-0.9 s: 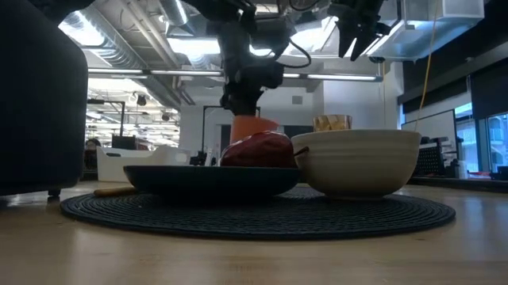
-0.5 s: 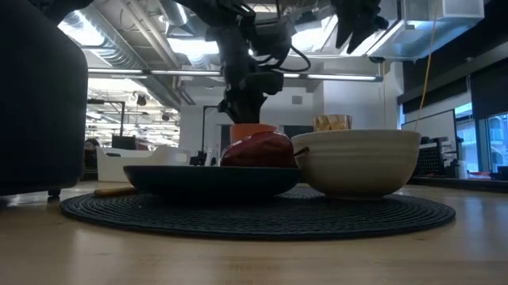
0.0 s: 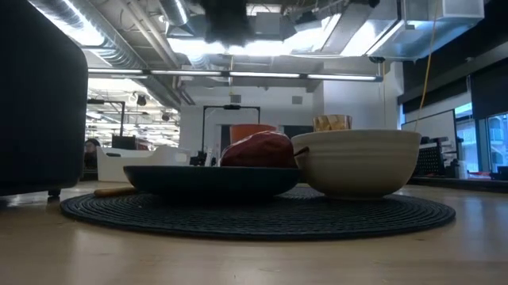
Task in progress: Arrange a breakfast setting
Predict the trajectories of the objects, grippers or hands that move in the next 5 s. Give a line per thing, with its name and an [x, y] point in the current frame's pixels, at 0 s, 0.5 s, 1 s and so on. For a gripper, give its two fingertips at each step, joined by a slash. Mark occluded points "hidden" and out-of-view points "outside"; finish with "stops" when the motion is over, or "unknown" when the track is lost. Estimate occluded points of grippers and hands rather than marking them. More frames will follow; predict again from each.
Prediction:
robot's left gripper: [248, 57]/[253, 49] [205, 16]/[205, 3] [166, 7]/[165, 6] [147, 41]/[147, 41] [128, 52]/[128, 52] [130, 69]/[130, 69] [131, 62]/[131, 62] [139, 84]/[139, 84] [139, 91]/[139, 91] stops
robot's right gripper: outside outside outside [415, 9]/[415, 9] [434, 11]/[434, 11] [419, 36]/[419, 36] [411, 65]/[411, 65] [405, 70]/[405, 70] stops

